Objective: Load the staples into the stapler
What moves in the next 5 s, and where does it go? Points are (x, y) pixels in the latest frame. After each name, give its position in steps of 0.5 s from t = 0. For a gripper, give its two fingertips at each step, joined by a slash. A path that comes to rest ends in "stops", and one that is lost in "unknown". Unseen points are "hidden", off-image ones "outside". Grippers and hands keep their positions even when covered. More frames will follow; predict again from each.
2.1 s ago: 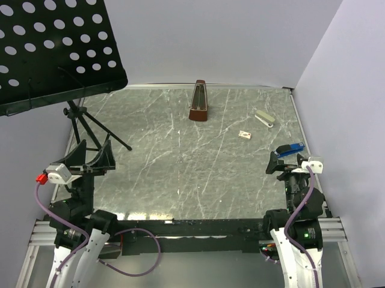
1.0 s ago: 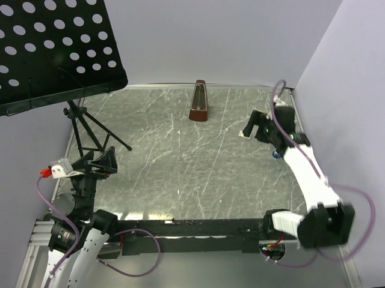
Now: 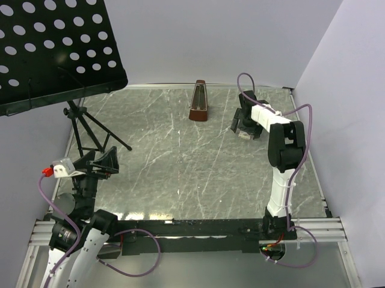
white staple box sleeve: (245, 135) (243, 134) (242, 134) (239, 137) (213, 157) (203, 171) (202, 172) stops
robot's left gripper: (94, 149)/(114, 146) (94, 149)/(114, 146) (94, 149)/(114, 146) (96, 149)/(116, 146) (98, 148)/(119, 147) (103, 148)/(123, 148) (126, 148)/(144, 146) (151, 161)/(166, 156) (164, 170)/(179, 165) (176, 171)/(190, 168) (184, 176)/(195, 173)
robot's right gripper: (237, 132)/(253, 138) (236, 132)/(250, 136) (237, 132)/(248, 136) (234, 136)/(244, 138) (208, 157)/(219, 156) (197, 172)/(209, 169) (196, 168)/(212, 165) (203, 170)/(216, 170) (200, 167)/(207, 168) (201, 169)/(207, 170) (201, 170)/(204, 170)

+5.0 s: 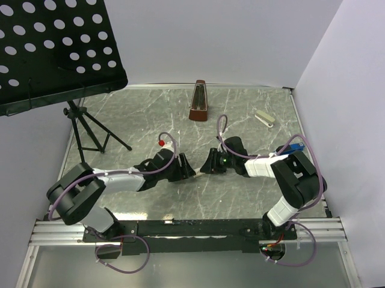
robot's left gripper: (184, 175)/(195, 173) (186, 175)/(196, 173) (188, 175)/(194, 174) (190, 171)/(193, 170) (190, 173)/(192, 172) (191, 172)/(191, 172) (190, 172)/(192, 172) (191, 172)/(193, 171) (190, 172)/(192, 171) (189, 174)/(192, 173) (188, 174)/(192, 173)

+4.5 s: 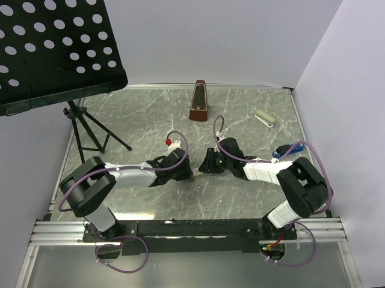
robot's left gripper: (189, 174)/(192, 173) (188, 174)/(192, 173) (187, 174)/(193, 172) (185, 173)/(192, 171) (182, 173)/(186, 172) stops

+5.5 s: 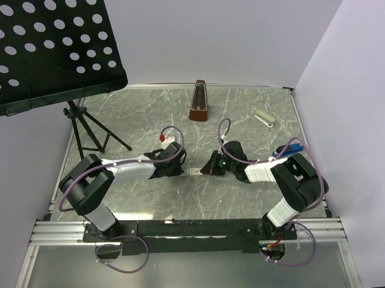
white staple box sleeve: (196, 172) (197, 168) (198, 163) (200, 160) stops
blue stapler: (289, 150) (289, 150) (289, 150) (289, 150) (289, 150) (289, 150) (288, 150) (275, 154) (228, 170) (184, 185) (171, 194)
robot's left gripper: (180, 171)/(180, 171) (178, 171)/(178, 171) (176, 172)/(178, 171) (166, 168)/(179, 166) (144, 147)/(164, 143) (116, 144)/(139, 141) (114, 144)/(137, 141) (116, 143)/(139, 141) (122, 144)/(144, 144) (127, 144)/(149, 149) (137, 146)/(156, 157)
robot's right gripper: (201, 170)/(201, 170) (205, 169)/(205, 169) (205, 161)/(205, 161) (206, 158)/(211, 160) (240, 139)/(257, 146) (276, 146)/(290, 159) (279, 149)/(288, 158) (267, 153)/(272, 157) (225, 162)/(231, 161) (191, 191)/(195, 186) (179, 200)/(182, 189)

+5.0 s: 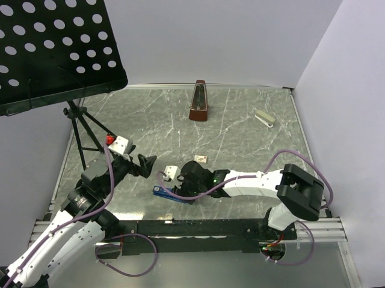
blue stapler: (171, 194) (171, 194) (171, 194) (171, 194) (172, 194) (174, 193) (186, 178) (187, 173) (189, 172) (192, 171) (197, 165)
robot's left gripper: (136, 146)/(156, 156) (152, 151)/(167, 169) (179, 175)/(181, 197) (186, 184)/(184, 201) (184, 192)/(183, 200) (185, 189)/(185, 196) (187, 167)/(190, 173) (187, 162)/(190, 167) (187, 161)/(190, 167) (181, 161)/(185, 166) (166, 166)/(170, 170)
robot's right gripper: (179, 199)/(182, 191) (194, 179)/(205, 165) (205, 176)/(218, 163) (206, 173)/(220, 161) (206, 173)/(220, 161) (204, 175)/(217, 163) (201, 161)/(213, 150) (190, 162)/(200, 158) (195, 157)/(200, 156) (203, 154)/(203, 154) (228, 142)/(228, 142)

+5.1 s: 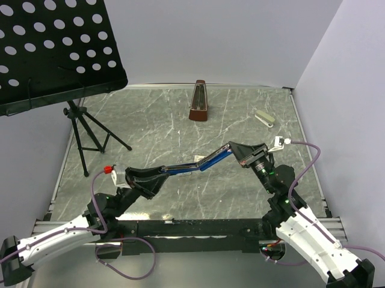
blue stapler: (199, 163) (201, 159) (208, 159) (207, 162) (205, 165) (198, 173) (185, 187) (183, 194) stops
robot's left gripper: (165, 167)/(168, 171) (161, 163)/(165, 165) (155, 160)/(164, 165) (184, 155)/(197, 173) (201, 158)/(208, 172) (202, 168)/(204, 172) (189, 182)/(191, 186) (188, 189)/(190, 193) (186, 189)/(189, 200) (168, 152)/(185, 168) (124, 137)/(147, 142)
robot's right gripper: (230, 142)/(230, 142) (235, 137)/(235, 138) (240, 137)/(240, 137) (236, 141)/(236, 142) (234, 144)/(234, 144) (230, 150)/(231, 150) (232, 150)/(244, 154) (222, 161)/(237, 159) (217, 166)/(232, 161) (204, 176)/(217, 166) (191, 194)/(198, 179)

